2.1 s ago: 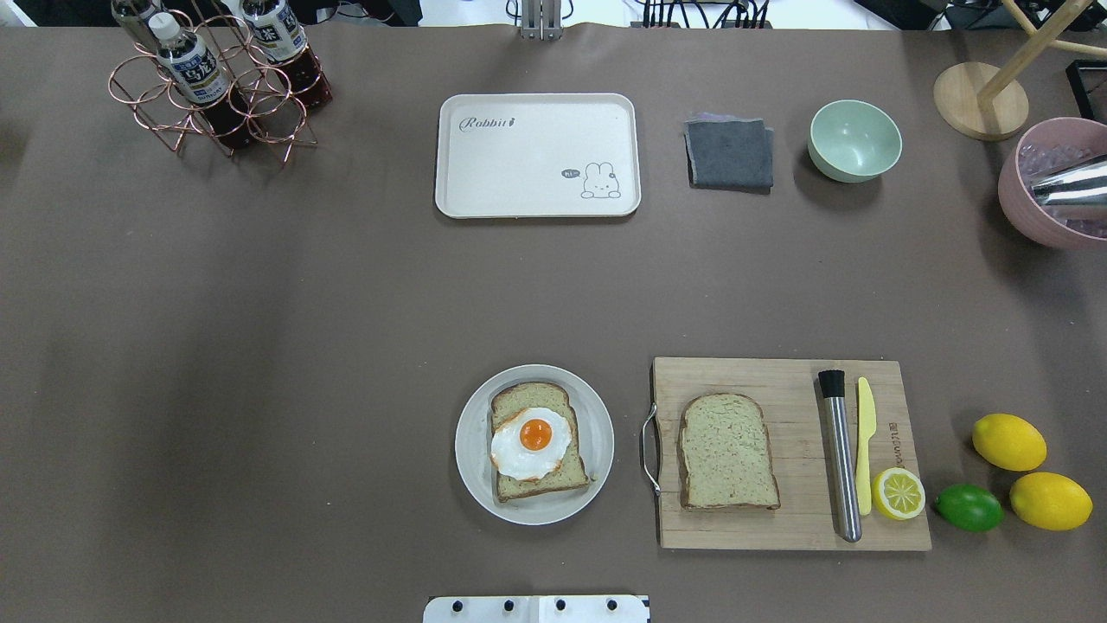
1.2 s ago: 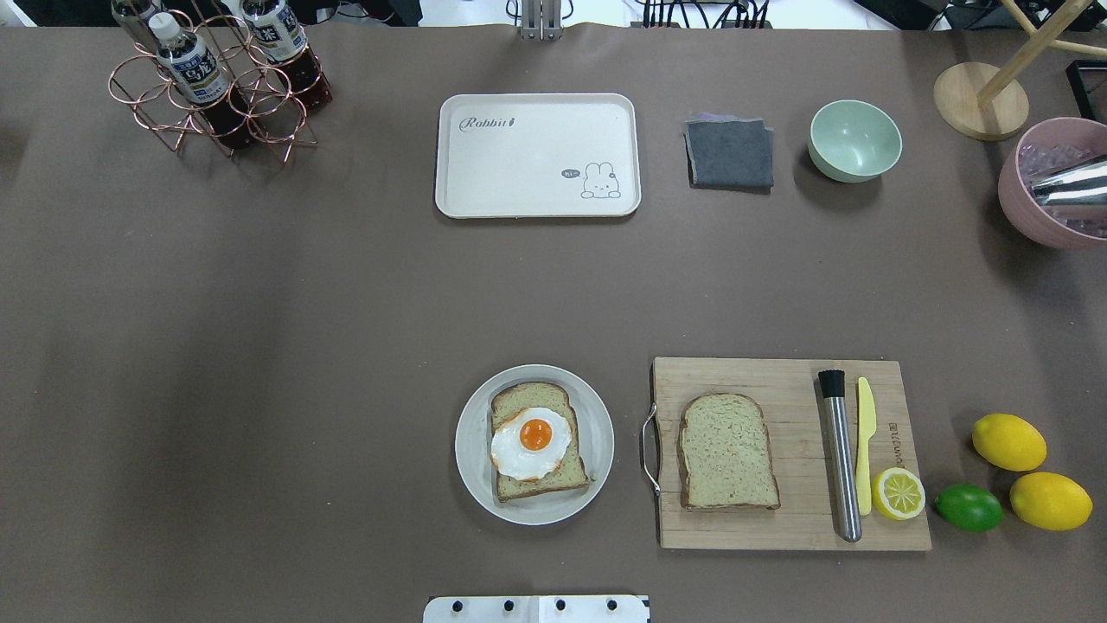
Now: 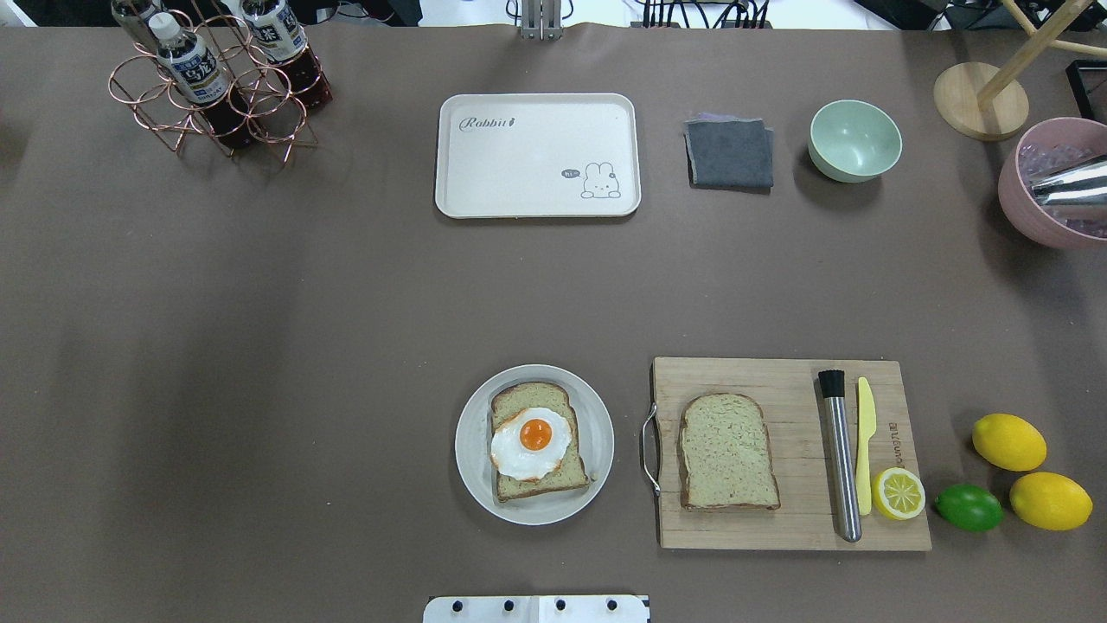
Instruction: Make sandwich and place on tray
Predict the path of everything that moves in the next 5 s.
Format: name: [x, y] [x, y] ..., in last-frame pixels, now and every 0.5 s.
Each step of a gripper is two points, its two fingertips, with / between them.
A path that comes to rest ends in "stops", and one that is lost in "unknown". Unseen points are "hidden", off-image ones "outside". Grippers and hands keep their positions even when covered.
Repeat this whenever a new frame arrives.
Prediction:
robot's left gripper: outside outside outside outside outside outside outside outside outside [35, 154]/[94, 154] [268, 205]/[323, 207]

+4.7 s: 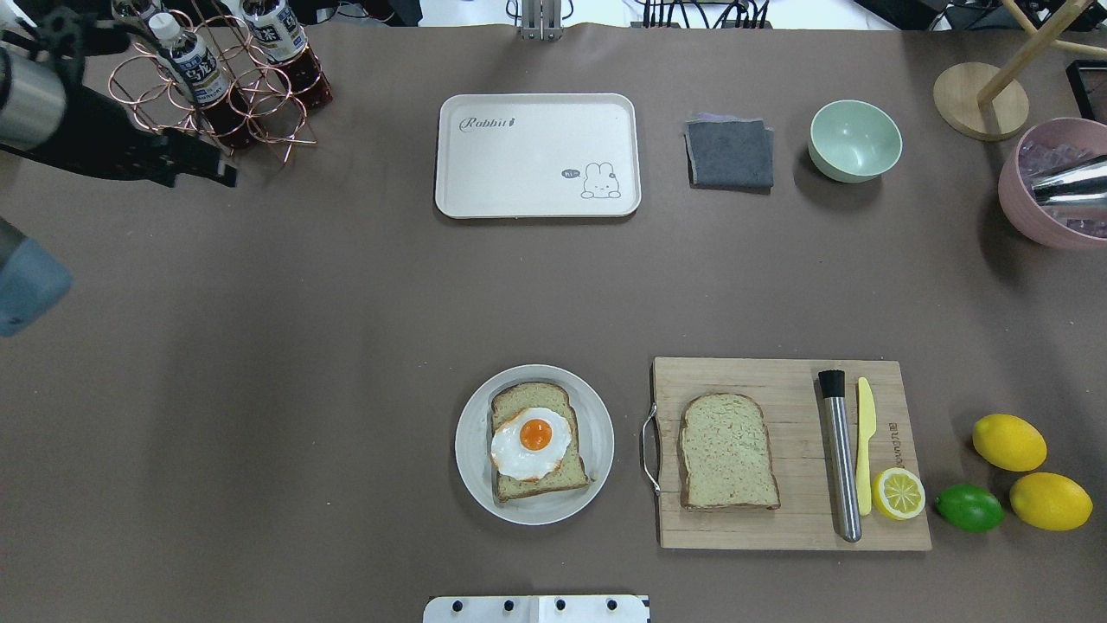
plain bread slice: [728, 452] [728, 452] [728, 452] [728, 452] [728, 452] [728, 452] [728, 452] [728, 452] [728, 452] [718, 444] [701, 434]
robot's left gripper: [160, 175]/[217, 176] [296, 218]/[352, 220] [314, 235]/[372, 231] [316, 243]/[374, 238] stops
robot's right gripper: outside [1057, 210]/outside [874, 257]/[928, 259] [752, 330]/[807, 330] [737, 372]/[773, 369] [744, 404]/[779, 400] [749, 427]/[785, 424] [745, 446]/[778, 444] [755, 448]/[771, 447] [755, 442]/[758, 442] [741, 430]/[744, 430]

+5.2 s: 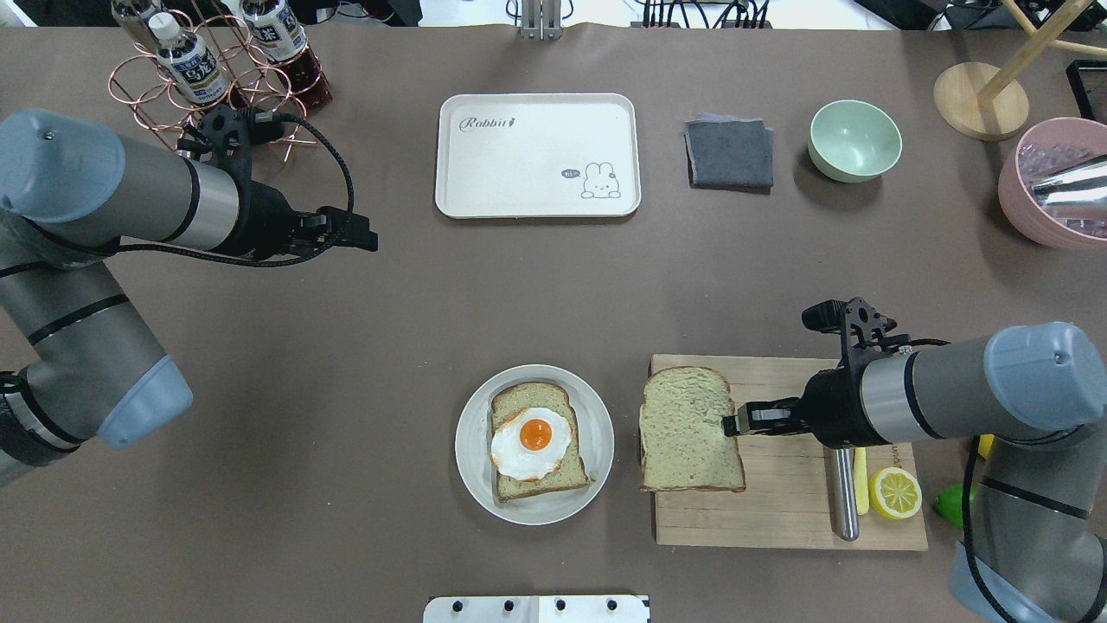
plain bread slice: [690, 429] [625, 426] [561, 423] [533, 425] stops
robot's left gripper: [315, 247]/[373, 243] [311, 246]/[369, 241] [309, 245]/[367, 240] [309, 244]/[367, 239] [309, 244]/[366, 239] [314, 244]/[371, 239] [346, 261]/[403, 252] [406, 325]/[464, 317] [453, 401]/[494, 399] [459, 419]/[481, 419] [443, 418]/[465, 419]
robot's right gripper: [728, 426]/[730, 426] [638, 409]/[640, 409] [577, 412]/[579, 412] [576, 422]/[579, 422] [573, 429]/[576, 429] [568, 389]/[617, 393] [631, 297]/[692, 313] [737, 233]/[796, 251] [780, 209]/[839, 228] stops

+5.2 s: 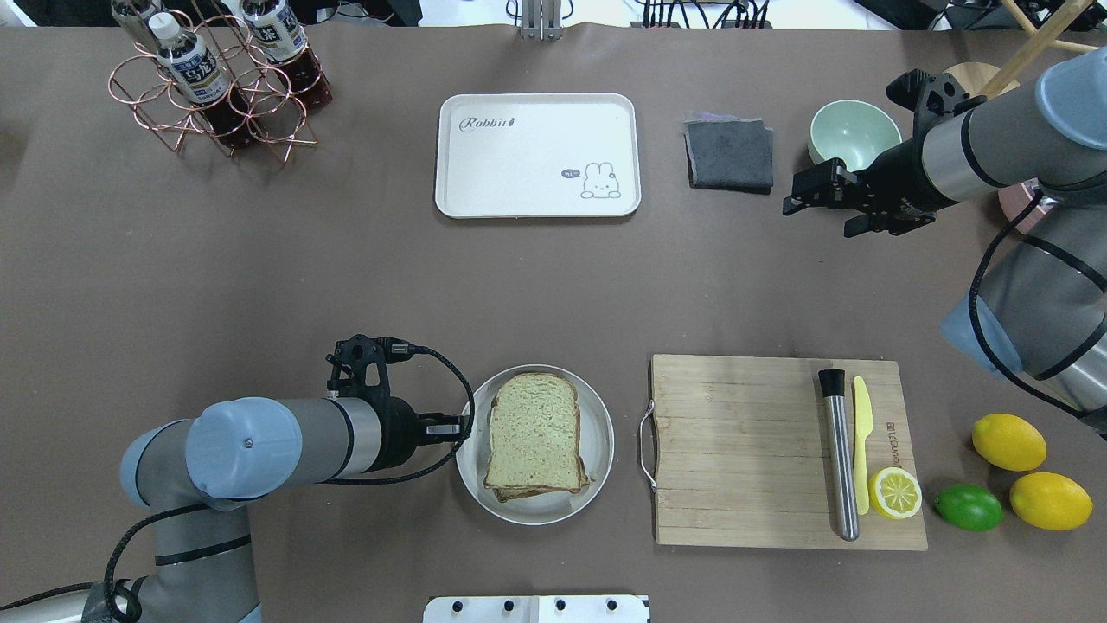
plain bread slice: [534, 433] [535, 433] [539, 435] [538, 417] [523, 344] [520, 255] [531, 195] [543, 144] [539, 133] [538, 124] [540, 119]
round white plate: [534, 445] [535, 445] [540, 447] [539, 429] [523, 357] [519, 270] [530, 211] [543, 159] [537, 149] [537, 138] [539, 131]
bread slice with fried egg: [536, 441] [537, 441] [541, 443] [541, 426] [526, 354] [522, 266] [533, 207] [545, 156] [540, 145] [539, 135] [540, 130]
robot's left gripper: [444, 421]/[466, 421] [448, 429]/[468, 430] [460, 432]/[462, 433] [466, 432]/[467, 432] [444, 363]/[445, 363] [440, 271]/[442, 271] [469, 200]/[470, 199] [471, 159]/[472, 159] [469, 144]/[470, 143] [470, 140]/[472, 139] [476, 149]/[477, 148]

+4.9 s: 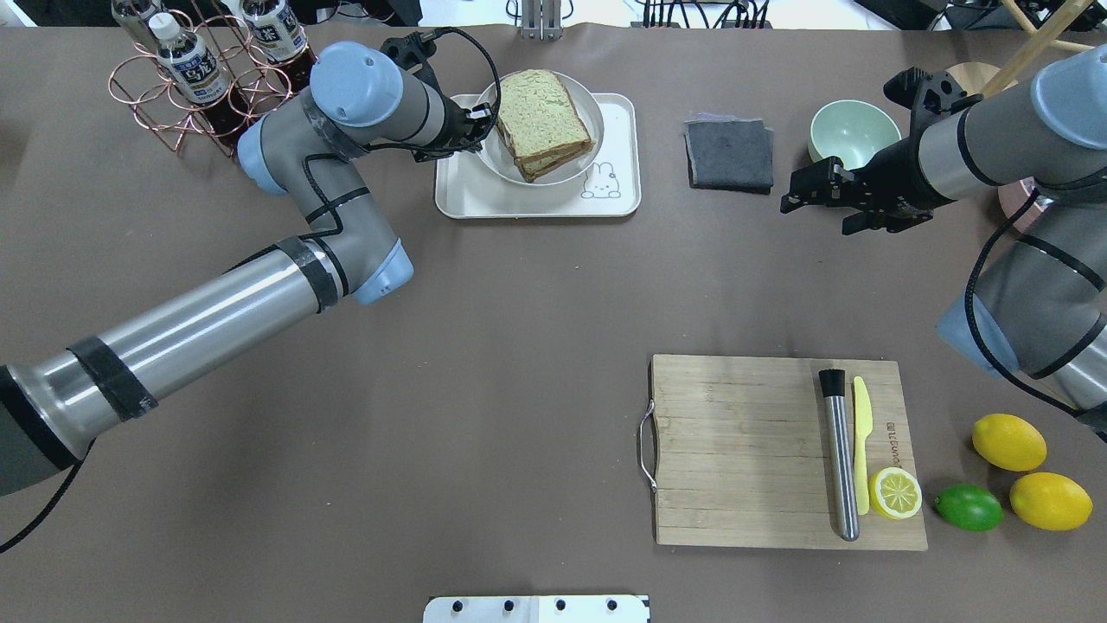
robot's left gripper: [475, 143]/[476, 143] [476, 155]/[477, 155] [482, 157]/[483, 156] [480, 157]/[482, 156] [472, 156]/[473, 155] [469, 157]/[470, 157] [451, 159]/[481, 144] [380, 131]/[432, 102] [209, 96]/[276, 78] outside/[52, 68] outside
robot's right gripper: [785, 207]/[844, 226] [786, 205]/[844, 224] [790, 202]/[848, 220] [789, 201]/[848, 219] [788, 196]/[846, 215] [786, 195]/[845, 213] [787, 193]/[846, 212] [805, 179]/[863, 201] [878, 164]/[943, 179] [1013, 172]/[1090, 167] outside

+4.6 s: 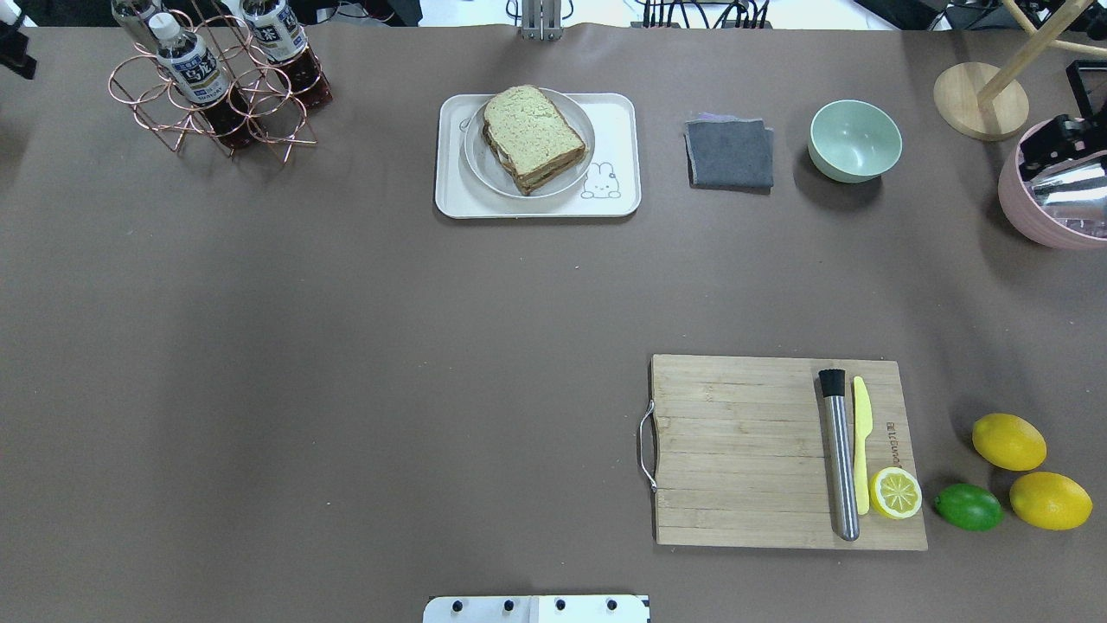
robot's left gripper: outside/[23, 71] outside outside outside outside outside outside outside stops
robot's right gripper: [1035, 174]/outside outside outside outside outside outside outside outside outside outside outside

